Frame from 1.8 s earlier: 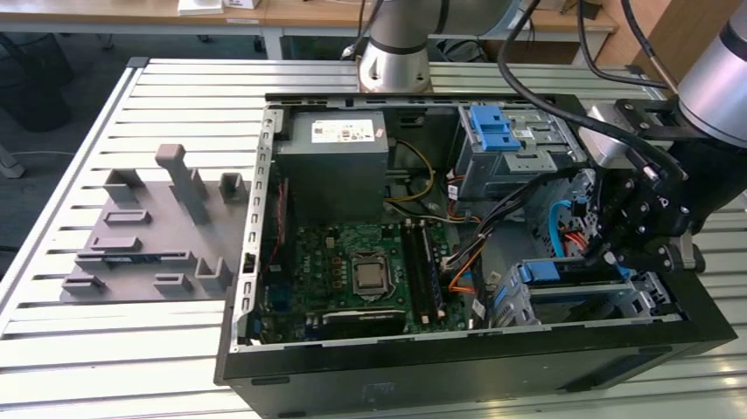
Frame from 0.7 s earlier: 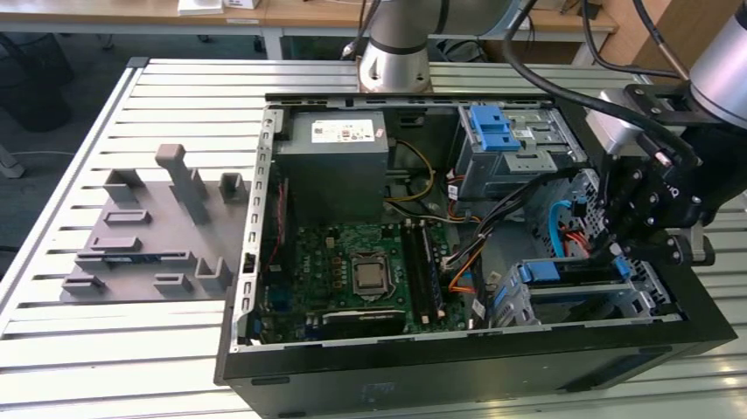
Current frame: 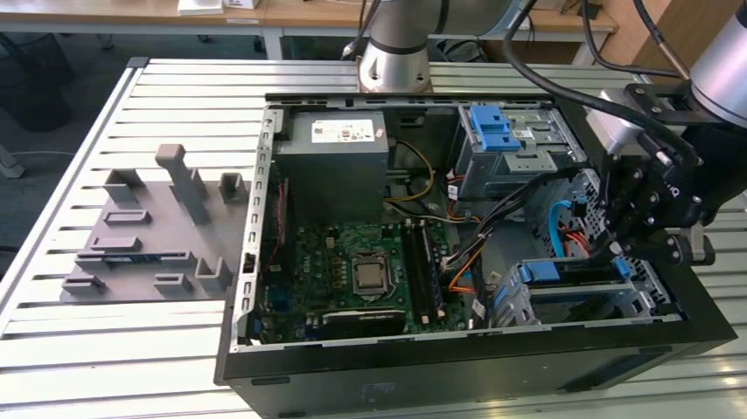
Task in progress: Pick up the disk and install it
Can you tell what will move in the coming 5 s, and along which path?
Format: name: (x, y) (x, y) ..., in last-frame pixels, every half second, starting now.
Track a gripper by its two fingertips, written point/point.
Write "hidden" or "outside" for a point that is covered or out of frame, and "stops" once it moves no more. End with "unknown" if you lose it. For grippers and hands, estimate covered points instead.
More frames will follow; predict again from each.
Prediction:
gripper: (603, 254)/(603, 254) (603, 253)/(604, 254) (603, 253)/(604, 254) (601, 253)/(601, 254) (597, 253)/(597, 254) (601, 248)/(601, 249) (596, 247)/(596, 247) (590, 245)/(591, 246) (593, 238)/(593, 238) (595, 230)/(595, 230) (597, 222)/(597, 222)

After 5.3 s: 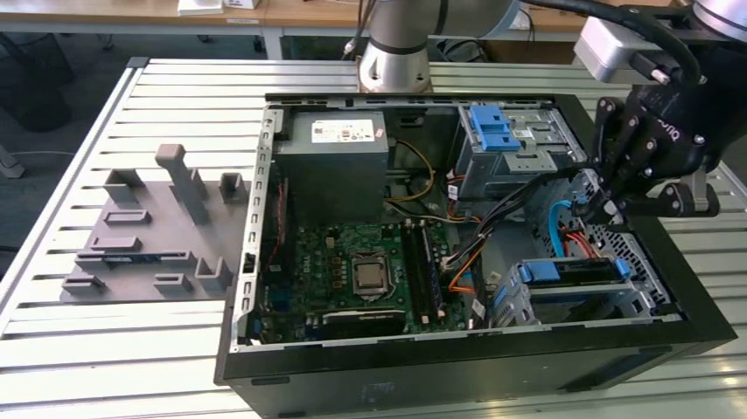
gripper: (596, 218)/(596, 219) (592, 211)/(593, 212) (587, 202)/(588, 203) (585, 202)/(586, 203) (582, 204)/(582, 205) (580, 207)/(581, 207) (582, 203)/(582, 204) (581, 199)/(581, 199) (579, 194)/(579, 194) stops

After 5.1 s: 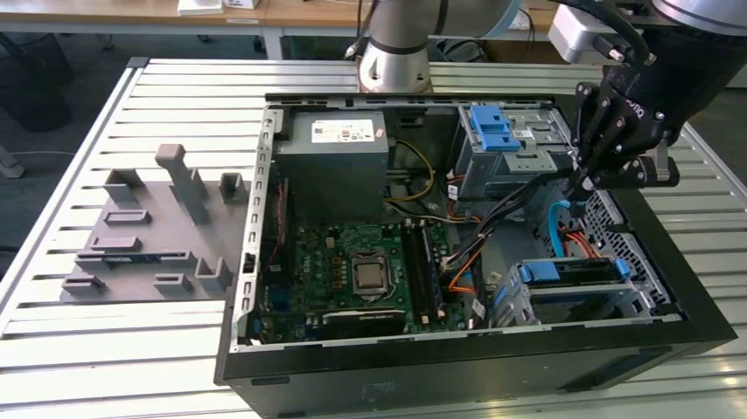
gripper: (576, 195)/(576, 196) (573, 200)/(573, 200) (572, 202)/(573, 203) (575, 207)/(575, 207) (579, 213)/(579, 214) (582, 218)/(582, 218) (582, 217)/(583, 217) (582, 213)/(585, 219) stops

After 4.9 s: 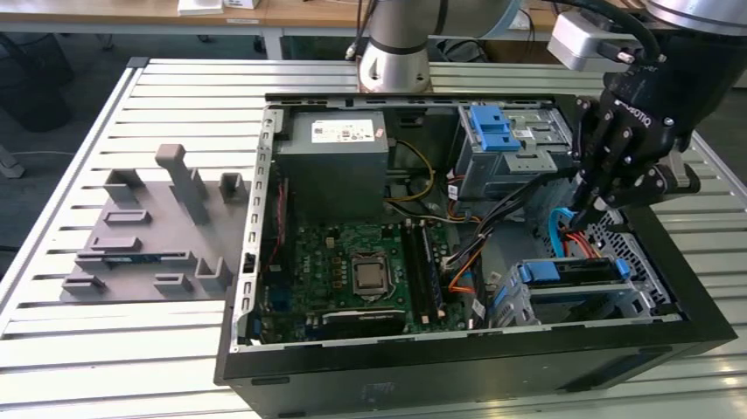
gripper: (582, 210)/(589, 220) (578, 211)/(585, 221) (576, 215)/(584, 225) (577, 216)/(583, 225) (578, 218)/(581, 222) (572, 208)/(574, 212) (572, 215)/(575, 219) (573, 221)/(576, 226) (573, 221)/(576, 226) (573, 224)/(576, 228) (578, 234)/(580, 239)

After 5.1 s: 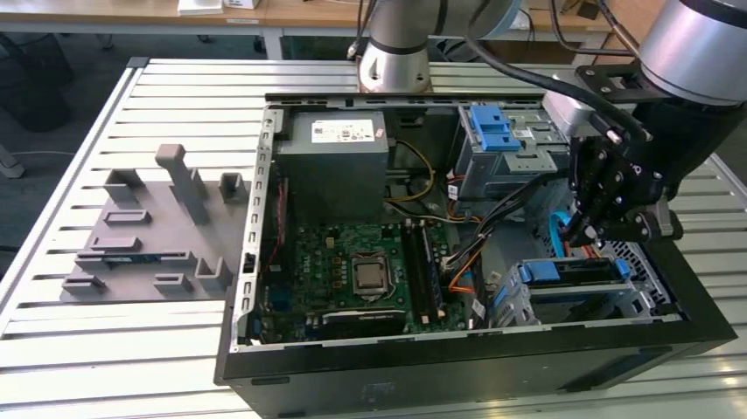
gripper: (578, 236)/(580, 240) (578, 242)/(580, 247) (579, 245)/(581, 250) (579, 245)/(582, 250) (578, 245)/(581, 250) (577, 245)/(579, 250) (578, 248)/(581, 253) (580, 252)/(583, 258) stops

